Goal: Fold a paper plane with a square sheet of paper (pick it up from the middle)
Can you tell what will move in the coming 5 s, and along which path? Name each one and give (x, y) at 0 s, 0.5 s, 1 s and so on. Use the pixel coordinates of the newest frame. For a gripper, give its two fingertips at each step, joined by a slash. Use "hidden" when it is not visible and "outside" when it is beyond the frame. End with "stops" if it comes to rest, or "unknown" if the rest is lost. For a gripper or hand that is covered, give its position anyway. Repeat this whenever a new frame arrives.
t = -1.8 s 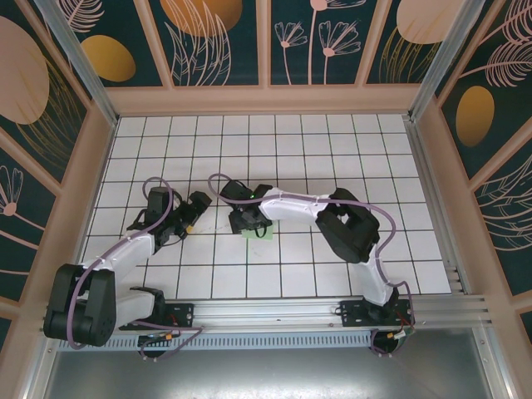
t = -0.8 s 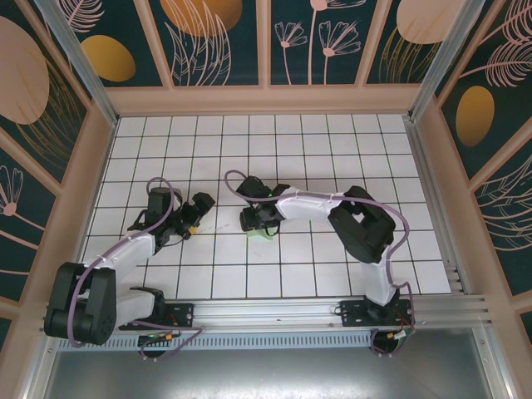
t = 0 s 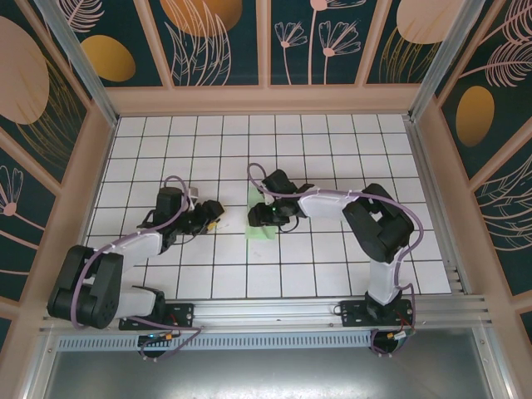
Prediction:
robot's left gripper: (219, 219)/(225, 210) (243, 221)/(243, 221) (250, 227)/(250, 226) (251, 228)/(251, 227) (255, 223)/(255, 223) (261, 219)/(261, 218) (260, 219)/(260, 219) (260, 219)/(260, 219) (260, 219)/(260, 219) (256, 214)/(259, 211) (260, 214)/(264, 211)
robot's right gripper: (253, 222)/(265, 222) (254, 221)/(265, 221) (255, 221)/(265, 221) (255, 219)/(267, 220) (263, 220)/(267, 221) (263, 221)/(267, 222) (268, 209)/(273, 211) (265, 219)/(272, 221) (264, 221)/(266, 222) (271, 218)/(271, 218) (274, 217)/(274, 217)

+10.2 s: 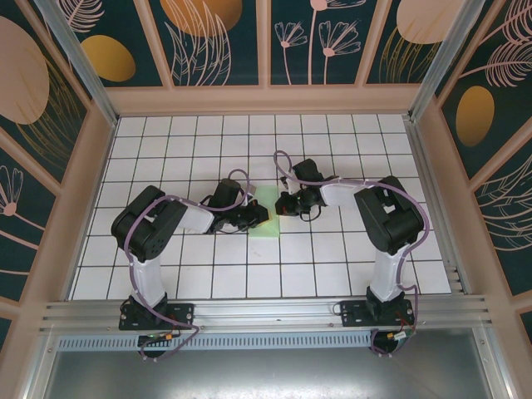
robot's right gripper: (277, 212)/(277, 212) (277, 212)/(277, 212) (277, 212)/(277, 212) (275, 211)/(278, 211) (274, 214)/(275, 214) (271, 223)/(271, 224) (274, 228)/(274, 228) (276, 231)/(276, 231) (275, 229)/(275, 229) (274, 233)/(274, 233) (282, 238)/(283, 238)

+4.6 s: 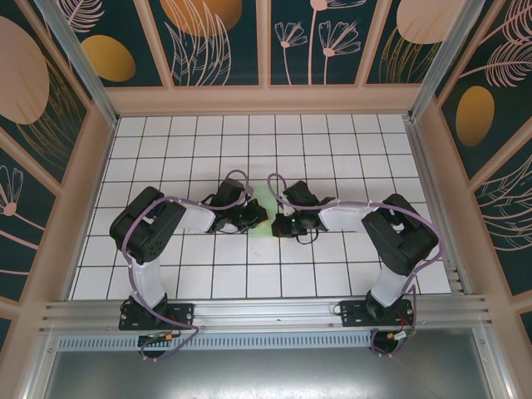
robot's left gripper: (267, 219)/(268, 218) (267, 218)/(268, 218) (267, 218)/(268, 218) (267, 218)/(268, 218) (269, 209)/(270, 209) (270, 223)/(271, 223) (267, 220)/(267, 220) (249, 205)/(249, 205) (251, 194)/(252, 193) (260, 211)/(260, 211) (259, 215)/(259, 215)
robot's right gripper: (274, 233)/(275, 233) (280, 235)/(280, 235) (273, 228)/(273, 228) (277, 232)/(277, 232) (277, 232)/(278, 232) (277, 232)/(277, 232) (277, 233)/(278, 233) (277, 233)/(278, 233) (273, 232)/(274, 232) (266, 223)/(266, 223) (264, 222)/(264, 222)

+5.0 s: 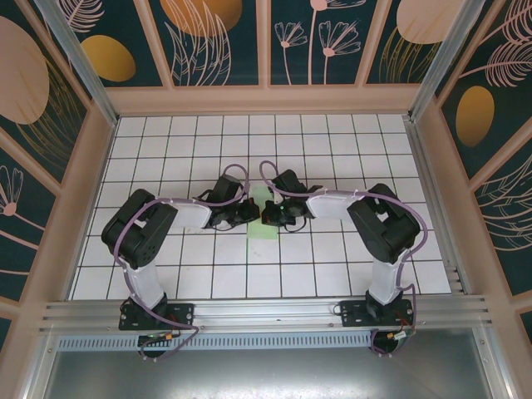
light green folded paper: (263, 213) (263, 213) (263, 213) (263, 213) (263, 213) (263, 212) (264, 212) (265, 211) (265, 210) (259, 201) (245, 181)
robot's left gripper: (259, 215)/(259, 215) (258, 215)/(259, 214) (258, 214)/(259, 214) (243, 192)/(260, 184) (236, 203)/(257, 193) (243, 208)/(261, 199) (249, 216)/(263, 206) (258, 214)/(266, 208) (263, 213)/(268, 210) (265, 208)/(266, 207) (255, 182)/(256, 182)
robot's right gripper: (264, 222)/(264, 222) (267, 227)/(267, 227) (282, 236)/(283, 236) (271, 203)/(280, 204) (272, 207)/(277, 208) (272, 211)/(273, 212) (275, 211)/(276, 211) (277, 209)/(277, 209) (277, 204)/(283, 206) (288, 184)/(301, 189) (302, 176)/(319, 185)

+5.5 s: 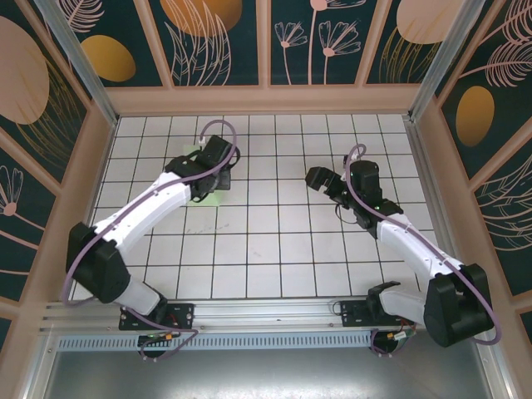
light green folded paper: (202, 176) (216, 195) (242, 206) (245, 208) (245, 209) (248, 210) (256, 213) (263, 214) stops
robot's left gripper: (214, 176)/(215, 176) (230, 201)/(231, 201) (245, 211)/(251, 215) (247, 178)/(275, 179) (186, 196)/(211, 182) (178, 202)/(201, 185) (188, 201)/(210, 186) (218, 198)/(231, 189) (253, 209)/(257, 207) (256, 214)/(257, 213) (254, 216)/(255, 216)
robot's right gripper: (309, 174)/(330, 185) (324, 176)/(345, 190) (326, 177)/(347, 191) (319, 185)/(335, 197) (248, 195)/(256, 197) (225, 211)/(232, 211) (237, 223)/(246, 221) (268, 196)/(284, 200) (283, 203)/(299, 211) (281, 205)/(299, 215) (275, 213)/(291, 221)

